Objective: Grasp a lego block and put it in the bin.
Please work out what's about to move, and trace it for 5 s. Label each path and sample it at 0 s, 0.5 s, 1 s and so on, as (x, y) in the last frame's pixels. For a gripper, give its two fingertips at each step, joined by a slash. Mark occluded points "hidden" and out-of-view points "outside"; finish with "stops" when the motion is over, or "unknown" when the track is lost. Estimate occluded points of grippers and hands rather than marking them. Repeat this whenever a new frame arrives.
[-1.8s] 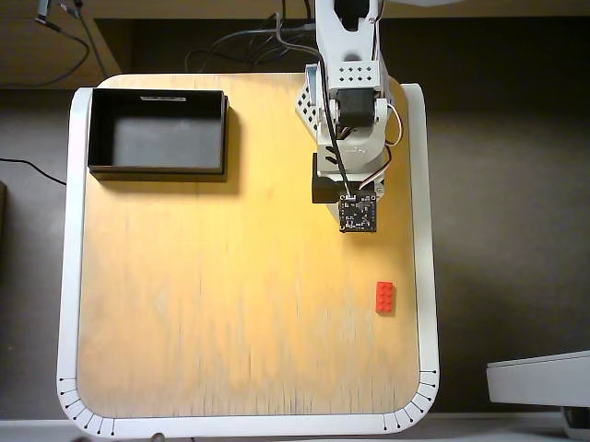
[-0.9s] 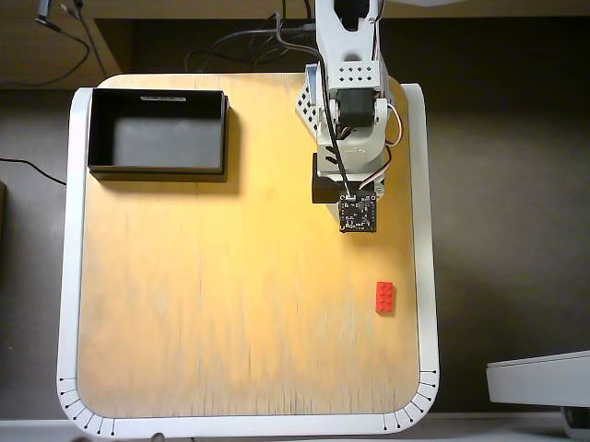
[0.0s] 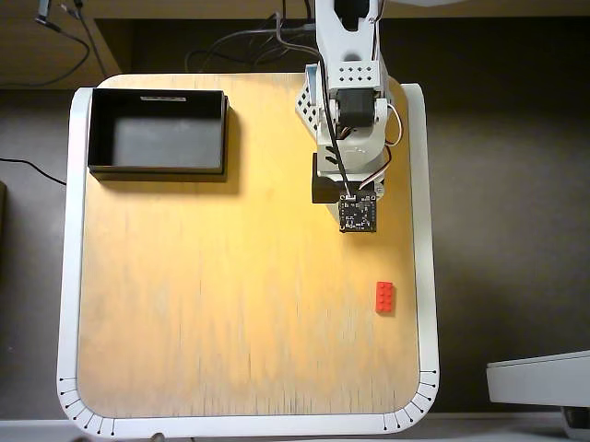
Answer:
gripper: (364, 328)/(364, 328) (364, 328)/(364, 328) (364, 328)/(364, 328) (365, 328)/(365, 328) (364, 345)/(364, 345) (345, 374)/(345, 374) (336, 410)/(332, 405) (400, 432)/(379, 414) outside/(401, 430) outside/(400, 434) outside/(399, 439)

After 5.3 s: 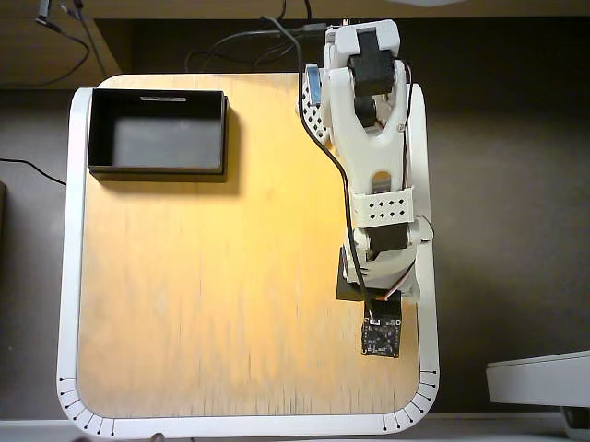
red lego brick: hidden hidden hidden hidden hidden hidden (149, 113) (150, 120) (151, 128) (153, 139) (155, 149)
gripper: outside/(392, 440) outside outside outside (68, 259)/(70, 259) outside outside outside outside outside (22, 203)/(21, 202)

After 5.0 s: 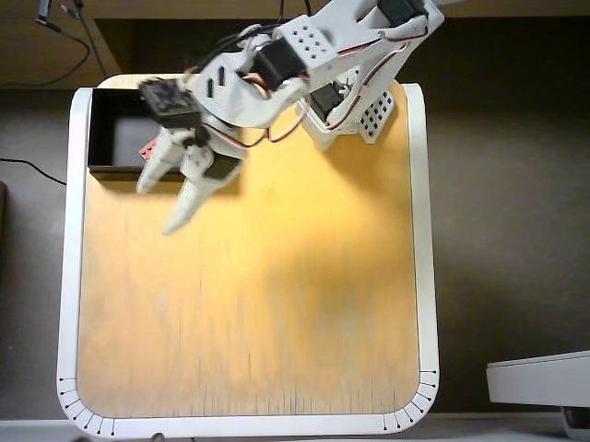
gripper: (22, 203)/(21, 202) (267, 269)/(267, 269) (373, 310)/(373, 310) (380, 328)/(380, 328) (383, 329)/(383, 329) (388, 327)/(387, 327) stops

